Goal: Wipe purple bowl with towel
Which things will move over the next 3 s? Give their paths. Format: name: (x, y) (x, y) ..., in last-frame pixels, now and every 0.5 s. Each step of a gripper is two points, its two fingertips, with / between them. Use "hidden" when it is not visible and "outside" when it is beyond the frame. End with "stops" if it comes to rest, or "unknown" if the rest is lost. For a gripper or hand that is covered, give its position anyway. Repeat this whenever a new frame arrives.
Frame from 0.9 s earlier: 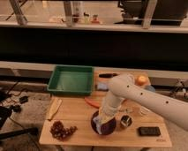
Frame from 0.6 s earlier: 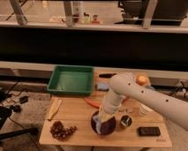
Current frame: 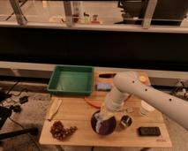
robot's right gripper: (103, 119)/(101, 115) (104, 118)/(101, 114) (105, 118)/(102, 113) (105, 117)/(103, 113) (107, 119)/(102, 112) (110, 123)/(100, 107) (110, 123)/(100, 107)

